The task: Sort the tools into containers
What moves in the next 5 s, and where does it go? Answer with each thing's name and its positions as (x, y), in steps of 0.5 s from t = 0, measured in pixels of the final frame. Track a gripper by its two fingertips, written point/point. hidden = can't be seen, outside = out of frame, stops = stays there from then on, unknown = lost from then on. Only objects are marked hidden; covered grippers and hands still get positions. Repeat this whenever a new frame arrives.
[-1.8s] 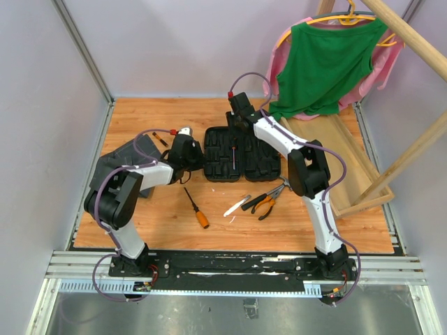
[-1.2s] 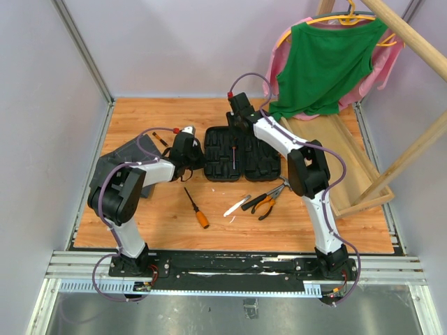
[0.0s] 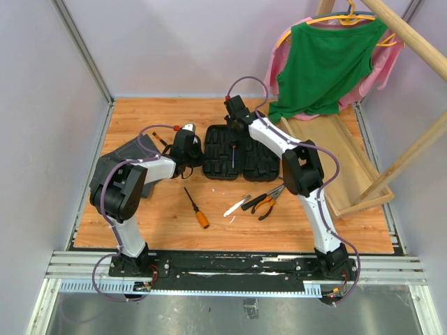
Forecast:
open black tool case: (242, 152) (242, 152) (241, 160) (241, 164) stops
black and red screwdriver: (233, 150) (233, 150) (232, 159) (232, 163) stops
robot's left gripper: (205, 159)/(206, 159) (205, 159)/(206, 159) (204, 169)/(204, 169) (202, 180)/(209, 178) (187, 170)/(206, 166) (185, 155)/(206, 150) (210, 146)/(226, 142) (221, 146)/(232, 143) stops
robot's right gripper: (234, 139)/(237, 138) (233, 139)/(237, 138) (228, 145)/(232, 143) (227, 151)/(232, 150) (228, 146)/(236, 144) (241, 163)/(250, 160) (244, 172)/(253, 170) (245, 174)/(253, 173) stops

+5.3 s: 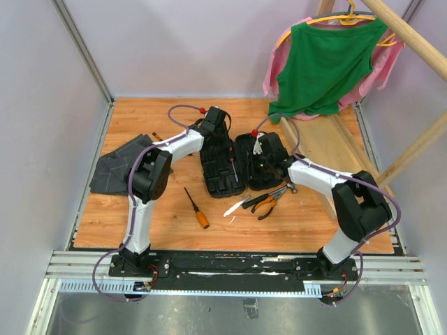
robot's left gripper: (223, 147)/(229, 145) (224, 146)/(230, 144) (225, 145)/(230, 144) (225, 145)/(230, 144) (225, 145)/(230, 144) (225, 144)/(230, 143) (225, 144)/(229, 143) (220, 148)/(224, 147) (217, 152)/(221, 151) stops
robot's right gripper: (241, 176)/(248, 176) (237, 175)/(242, 174) (234, 177)/(238, 177) (235, 178)/(236, 178) (236, 178)/(237, 177) (236, 177)/(237, 177) (236, 177)/(237, 176) (236, 179)/(237, 179) (238, 182)/(239, 182) stops

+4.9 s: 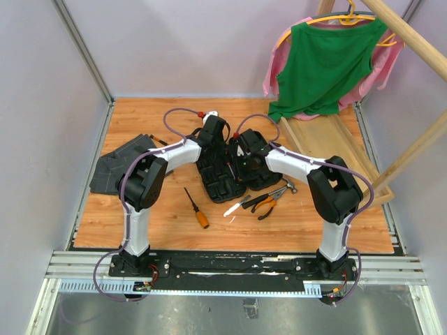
open black tool case: (239, 166) (239, 166) (239, 166) (239, 164) (238, 168) (238, 173) stops
black and red screwdriver: (229, 165) (229, 165) (229, 165) (229, 164) (229, 167) (229, 173) (229, 178) stops
robot's left gripper: (217, 153)/(221, 153) (217, 153)/(221, 153) (218, 153)/(221, 153) (218, 152)/(222, 151) (219, 151)/(222, 150) (218, 157)/(222, 157) (215, 161)/(221, 161) (203, 158)/(213, 157) (188, 160)/(199, 159) (189, 160)/(199, 159) (192, 158)/(201, 157)
robot's right gripper: (239, 186)/(240, 185) (238, 187)/(239, 187) (238, 187)/(239, 186) (237, 185)/(238, 185) (237, 184)/(238, 184) (237, 194)/(244, 192) (237, 193)/(250, 189) (233, 186)/(244, 181) (224, 177)/(229, 174) (226, 176)/(230, 173) (226, 174)/(228, 173)

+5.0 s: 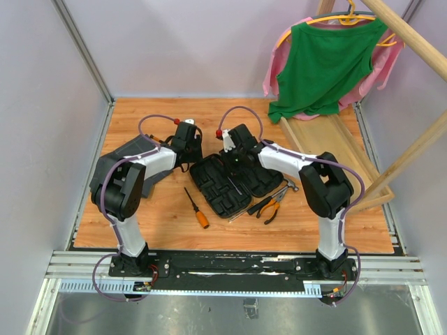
robot's left gripper: (192, 158)/(201, 157) (190, 158)/(200, 157) (193, 147)/(204, 145) (210, 161)/(221, 157) stops
robot's right gripper: (225, 174)/(228, 172) (222, 173)/(229, 169) (229, 172)/(237, 166) (240, 184)/(247, 179) (242, 185)/(249, 181) (242, 185)/(249, 182) (241, 188)/(245, 186) (240, 190)/(242, 188) stops

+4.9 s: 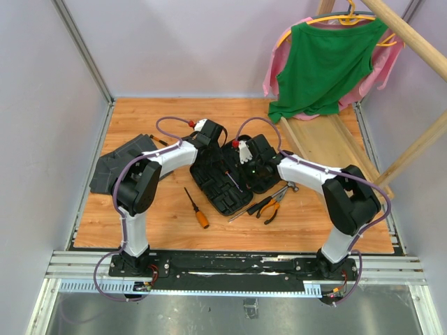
robot's left gripper: (211, 160)/(219, 157) (211, 160)/(219, 157) (212, 159)/(219, 157) (212, 159)/(219, 156) (213, 157)/(219, 155) (213, 157)/(220, 156) (217, 154)/(224, 153) (222, 149)/(227, 149) (204, 155)/(212, 154) (188, 174)/(200, 172) (187, 176)/(199, 174)
robot's right gripper: (240, 187)/(240, 187) (240, 187)/(240, 187) (239, 185)/(239, 184) (239, 187)/(239, 187) (236, 188)/(237, 188) (234, 187)/(234, 187) (234, 186)/(235, 185) (235, 179)/(240, 177) (244, 184)/(251, 180) (244, 186)/(252, 183) (242, 186)/(248, 183)

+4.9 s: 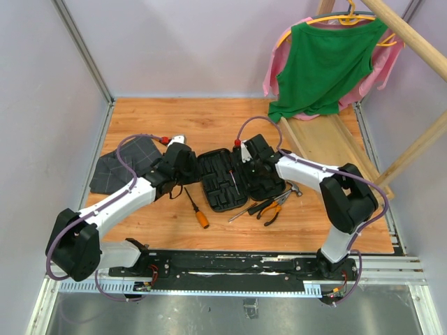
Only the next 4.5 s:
open black tool case: (241, 178) (238, 171) (236, 167) stops
orange-handled screwdriver: (198, 209) (198, 209) (198, 209) (198, 209) (198, 209) (198, 209) (198, 209) (196, 210) (196, 203) (198, 194)
black and red screwdriver: (232, 176) (229, 170) (227, 165) stops
robot's left gripper: (187, 176)/(199, 174) (185, 177)/(198, 175) (179, 178)/(193, 174) (178, 178)/(192, 174) (177, 184)/(191, 180) (187, 205)/(200, 202) (191, 210)/(201, 207) (193, 208)/(197, 206) (189, 204)/(193, 203) (195, 188)/(199, 187)
robot's right gripper: (242, 187)/(249, 183) (240, 180)/(245, 178) (238, 173)/(243, 172) (240, 162)/(254, 158) (262, 180)/(281, 179) (265, 191)/(284, 190) (265, 195)/(285, 194) (265, 194)/(285, 193) (264, 188)/(284, 188) (255, 181)/(273, 179)

